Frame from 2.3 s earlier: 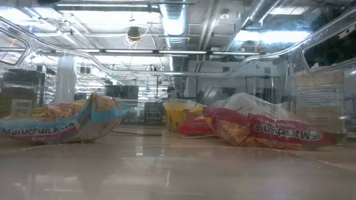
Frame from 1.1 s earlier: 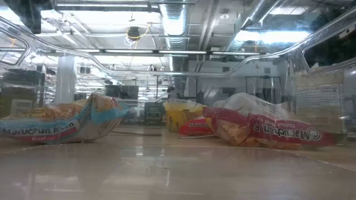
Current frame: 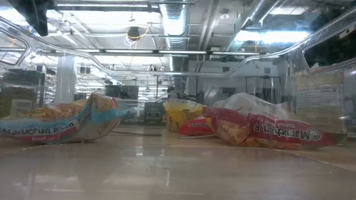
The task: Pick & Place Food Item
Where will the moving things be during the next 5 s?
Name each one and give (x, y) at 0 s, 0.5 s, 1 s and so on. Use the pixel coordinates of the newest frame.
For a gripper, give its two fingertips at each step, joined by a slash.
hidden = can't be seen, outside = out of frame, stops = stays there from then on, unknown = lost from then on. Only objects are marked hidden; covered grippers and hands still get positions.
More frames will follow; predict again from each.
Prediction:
robot's left gripper: (45, 37)/(36, 27) (38, 35)/(20, 19) (42, 46)/(27, 34) (35, 68)/(19, 54) (41, 77)/(23, 65) (41, 77)/(22, 66) (40, 90)/(21, 87) (40, 90)/(22, 86) (41, 89)/(23, 83) (39, 96)/(20, 94) (38, 101)/(20, 99)

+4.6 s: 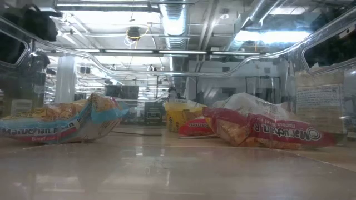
green spice jar with black lid: (21, 102) (21, 102) (21, 102) (21, 102) (21, 102) (21, 102) (23, 102) (23, 102) (27, 96) (32, 91) (59, 79)
robot's left gripper: (37, 99)/(19, 99) (38, 101)/(20, 99) (38, 101)/(20, 99) (38, 101)/(20, 99) (37, 100)/(23, 99) (38, 100)/(25, 99) (38, 100)/(25, 99) (39, 100)/(25, 99) (41, 99)/(27, 98) (48, 92)/(36, 88) (71, 75)/(63, 69)

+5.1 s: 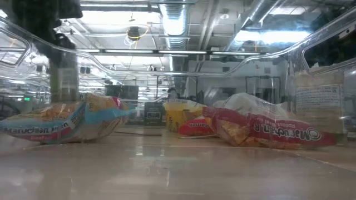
green spice jar with black lid: (64, 76) (97, 64) (117, 54) (136, 53) (139, 54) (140, 64) (143, 84) (147, 95) (149, 102) (150, 106) (152, 109)
robot's left gripper: (76, 73)/(69, 67) (103, 64)/(100, 57) (123, 52)/(121, 45) (138, 49)/(141, 45) (137, 51)/(143, 50) (138, 58)/(144, 55) (145, 79)/(151, 77) (145, 90)/(151, 88) (143, 97)/(150, 94) (147, 98)/(155, 95) (150, 102)/(158, 100)

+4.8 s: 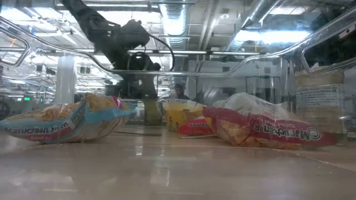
robot's left gripper: (148, 100)/(156, 97) (148, 103)/(157, 101) (145, 105)/(154, 103) (146, 104)/(156, 102) (145, 105)/(156, 102) (145, 105)/(157, 102) (149, 88)/(161, 83) (145, 64)/(154, 55) (134, 50)/(134, 37) (129, 53)/(121, 42) (128, 54)/(120, 42)

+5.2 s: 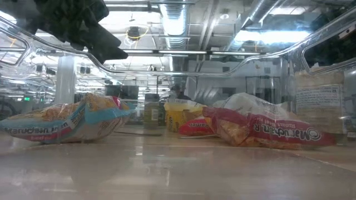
robot's left gripper: (127, 56)/(120, 45) (128, 60)/(126, 53) (127, 87)/(125, 85) (126, 91)/(124, 90) (125, 100)/(122, 100) (123, 110)/(120, 111) (117, 114)/(114, 115) (115, 119)/(109, 120) (110, 125)/(105, 127) (112, 124)/(108, 126) (122, 118)/(119, 118)

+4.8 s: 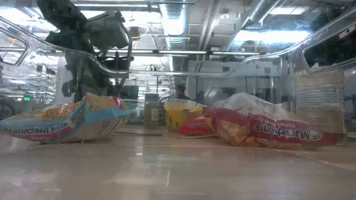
robot's left gripper: (114, 123)/(111, 125) (120, 118)/(115, 117) (120, 117)/(116, 118) (117, 121)/(112, 122) (113, 126)/(110, 128) (117, 124)/(116, 126) (121, 121)/(122, 123) (131, 103)/(131, 102) (121, 124)/(121, 125) (121, 126)/(119, 128) (124, 125)/(123, 127)

